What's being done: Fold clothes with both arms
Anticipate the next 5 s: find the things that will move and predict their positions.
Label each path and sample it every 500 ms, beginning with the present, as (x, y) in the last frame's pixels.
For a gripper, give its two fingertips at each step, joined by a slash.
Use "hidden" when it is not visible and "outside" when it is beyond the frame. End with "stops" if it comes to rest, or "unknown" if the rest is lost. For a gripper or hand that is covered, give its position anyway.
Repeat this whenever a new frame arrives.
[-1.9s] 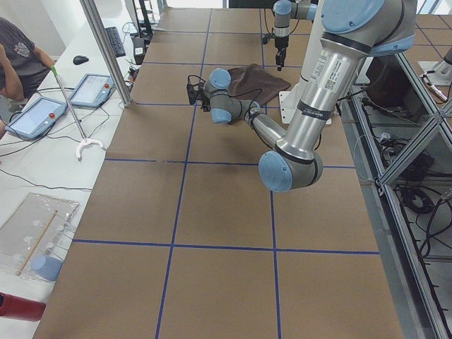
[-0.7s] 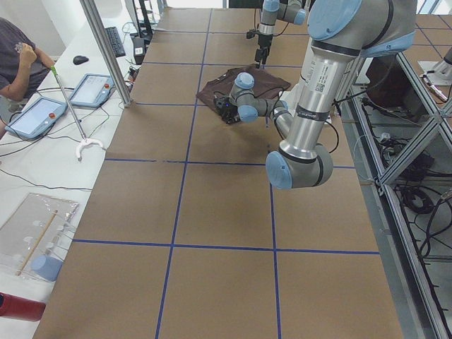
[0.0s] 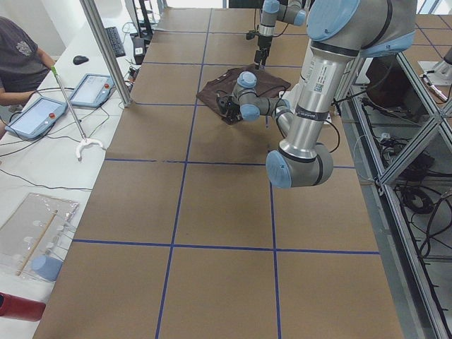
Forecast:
dark brown shirt: (242, 90) (230, 96) (218, 102) (208, 108) stops
robot's left gripper: (230, 121)/(228, 116) (228, 120)/(228, 120) (195, 120)/(195, 120) (162, 116)/(162, 116) (172, 115)/(171, 106) (178, 114)/(177, 105) (178, 114)/(177, 104) (180, 114)/(179, 104) stops
robot's right gripper: (258, 69)/(264, 65) (257, 69)/(263, 65) (256, 69)/(262, 65) (253, 72)/(259, 68) (246, 81)/(253, 77) (241, 90)/(247, 85) (241, 92)/(247, 87) (242, 92)/(245, 88) stops

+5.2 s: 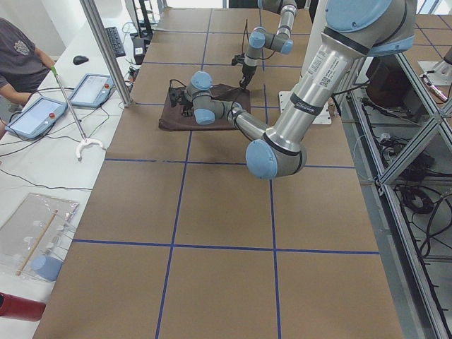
dark brown shirt: (206, 109) (207, 108) (207, 107) (208, 107) (208, 107) (208, 106) (213, 104) (217, 103) (216, 103) (210, 105) (204, 107)
robot's left gripper: (183, 114)/(181, 105) (199, 113)/(197, 103) (235, 118)/(231, 109) (246, 127)/(242, 119) (251, 129)/(247, 121) (252, 128)/(249, 122) (251, 124)/(251, 124) (256, 106)/(256, 106) (250, 95)/(250, 94) (216, 101)/(216, 101) (184, 115)/(184, 115)
robot's right gripper: (244, 91)/(244, 91) (244, 88)/(245, 88) (245, 86)/(245, 86) (246, 86)/(246, 86) (246, 86)/(246, 86) (246, 86)/(246, 86) (246, 85)/(246, 85) (250, 78)/(250, 77) (240, 69)/(241, 68) (216, 73)/(217, 73) (197, 84)/(198, 83)

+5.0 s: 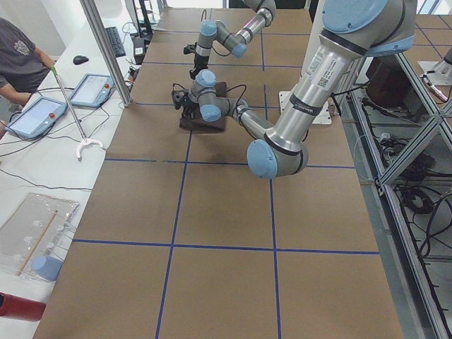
robot's left gripper: (184, 115)/(183, 115) (169, 119)/(168, 107) (177, 125)/(178, 113) (154, 162)/(163, 149) (136, 200)/(150, 181) (144, 210)/(155, 187) (156, 210)/(167, 186) (159, 212)/(169, 188) (169, 217)/(178, 194) stops
robot's right gripper: (196, 84)/(197, 83) (178, 77)/(186, 73) (189, 65)/(193, 59) (195, 32)/(196, 26) (205, 9)/(205, 4) (207, 8)/(207, 2) (208, 8)/(207, 2) (209, 9)/(209, 3) (211, 11)/(211, 6) (214, 11)/(213, 6) (216, 16)/(215, 10)

